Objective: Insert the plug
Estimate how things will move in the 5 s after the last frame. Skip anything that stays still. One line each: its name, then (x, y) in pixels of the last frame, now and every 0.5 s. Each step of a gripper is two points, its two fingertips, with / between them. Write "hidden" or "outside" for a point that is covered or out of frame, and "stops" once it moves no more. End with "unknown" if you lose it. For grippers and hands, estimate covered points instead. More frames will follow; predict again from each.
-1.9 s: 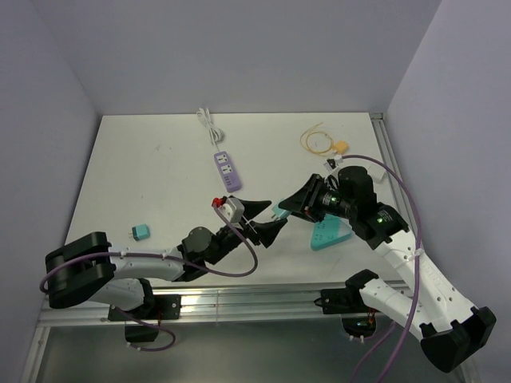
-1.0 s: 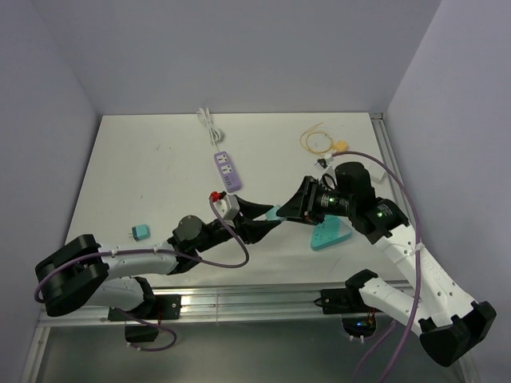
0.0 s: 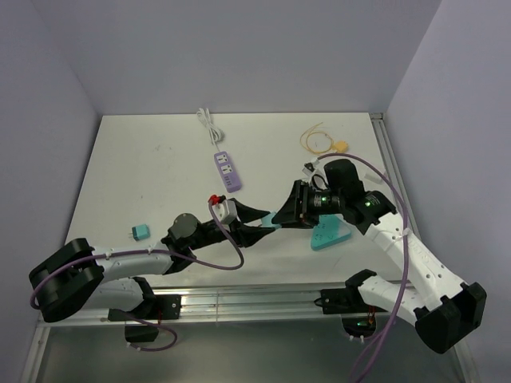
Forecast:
robot's left gripper: (271, 215)/(275, 228) (269, 209)/(277, 229) (232, 189)/(251, 198) (230, 196)/(248, 203) (228, 197)/(246, 205) stops
robot's right gripper: (272, 220)/(280, 224) (272, 221)/(277, 224) (306, 144)/(315, 146) (337, 187)/(346, 188) (327, 207)/(335, 209) (325, 207)/(333, 210) (324, 210)/(333, 211) (324, 208)/(332, 210) (322, 210)/(330, 211) (322, 212)/(330, 213) (314, 210)/(326, 212)

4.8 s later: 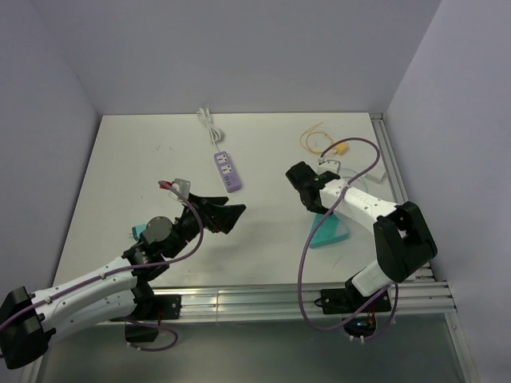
teal plug adapter: (141, 232) hidden hidden hidden (141, 232) (141, 232) (140, 234) (139, 237) (141, 221) (163, 198) (200, 192)
robot's left gripper: (227, 197)/(244, 204) (227, 203)/(245, 208) (212, 192)/(235, 188) (195, 200)/(223, 194) (150, 211)/(166, 191) (134, 229)/(139, 208) (137, 245)/(139, 226) (140, 246)/(141, 233) (140, 237)/(142, 225) (160, 196)/(164, 185) (205, 193)/(207, 183)
robot's right gripper: (321, 209)/(329, 211) (300, 213)/(326, 218) (290, 218)/(317, 222) (288, 225)/(314, 229) (282, 222)/(307, 223) (278, 227)/(302, 226) (280, 228)/(304, 227) (280, 230)/(304, 229) (282, 232)/(306, 232) (275, 223)/(298, 224) (244, 211)/(269, 213)

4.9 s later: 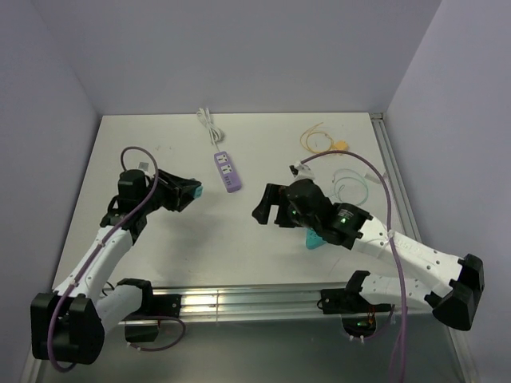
teal plug adapter: (195, 191) (210, 195) (212, 200) hidden hidden hidden (216, 199) hidden hidden (308, 220) (315, 224)
robot's left gripper: (197, 193)/(199, 183) (215, 201)/(216, 190) (218, 207)/(220, 194) (221, 206)/(222, 193) (222, 208)/(223, 195) (221, 207)/(222, 195) (220, 216)/(224, 190) (207, 214)/(213, 189) (190, 207)/(204, 186) (195, 207)/(209, 190) (198, 208)/(213, 192)
robot's right gripper: (254, 213)/(279, 215) (223, 211)/(247, 211) (210, 208)/(232, 205) (207, 206)/(223, 204) (210, 201)/(223, 200) (213, 201)/(222, 199) (217, 205)/(225, 204) (246, 215)/(254, 215) (283, 207)/(292, 210) (308, 221)/(317, 223) (312, 223)/(321, 225)

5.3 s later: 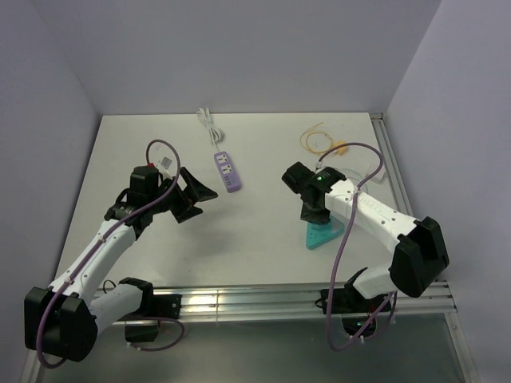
teal plug adapter: (315, 222) (314, 221) (315, 221) (315, 221) (315, 220) (316, 221) (316, 222) (312, 220) (308, 219) (306, 219) (305, 216)
teal triangular power strip: (323, 230) (323, 230) (324, 230) (324, 230) (324, 230) (323, 229) (323, 228) (320, 226) (316, 225) (313, 224) (310, 223)
robot's right gripper: (313, 221)/(322, 222) (313, 219)/(321, 221) (314, 221)/(322, 222) (314, 221)/(323, 221) (313, 221)/(322, 221) (313, 222)/(322, 223) (312, 221)/(320, 222) (311, 221)/(319, 222) (307, 217)/(315, 217) (291, 221)/(311, 224) (281, 212)/(303, 215)

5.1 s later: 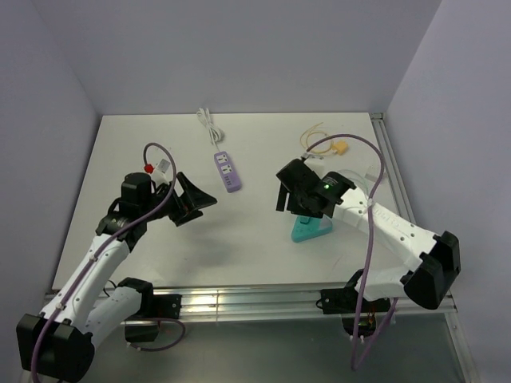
white plug adapter: (375, 173) hidden (375, 173) hidden (375, 173) (375, 173) (375, 173) (372, 174) (366, 171) (350, 159) (315, 176)
robot's left gripper: (202, 212)/(215, 200) (197, 222)/(212, 212) (196, 226)/(210, 216) (197, 226)/(212, 217) (201, 223)/(216, 214) (204, 222)/(219, 213) (204, 222)/(219, 214) (204, 223)/(219, 214) (203, 222)/(218, 214) (202, 224)/(216, 215) (206, 225)/(223, 219)
robot's right gripper: (283, 206)/(308, 210) (314, 155)/(342, 168) (350, 141)/(372, 157) (337, 130)/(355, 145) (362, 162)/(380, 177) (366, 165)/(385, 178) (367, 165)/(386, 176) (368, 170)/(381, 178) (365, 170)/(378, 179) (349, 153)/(362, 165) (311, 176)/(322, 185)

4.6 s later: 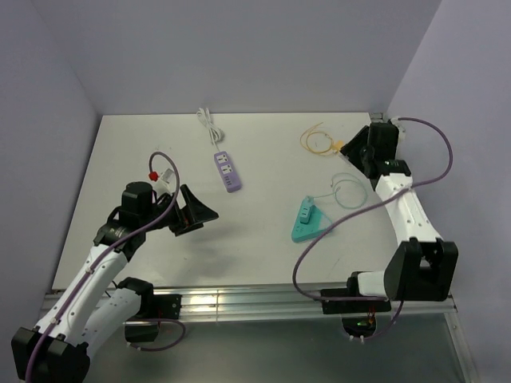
white plug adapter: (347, 157) (311, 180) (288, 198) (266, 205) (255, 207) (246, 207) (238, 209) (232, 209) (221, 211) (207, 229) (217, 261)
robot's left gripper: (202, 224)/(217, 215) (207, 225)/(223, 220) (233, 229)/(250, 234) (237, 211)/(251, 230) (240, 204)/(258, 226) (238, 199)/(258, 218) (236, 200)/(254, 214) (239, 208)/(245, 214) (226, 208)/(232, 214) (208, 224)/(213, 232) (225, 267)/(225, 277)
robot's right gripper: (344, 149)/(356, 160) (309, 183)/(318, 191) (287, 197)/(294, 203) (261, 205)/(264, 212) (255, 203)/(257, 214) (243, 205)/(246, 216) (236, 208)/(239, 219) (232, 211)/(237, 221) (231, 216)/(240, 222) (237, 241)/(253, 231) (228, 263)/(233, 240)

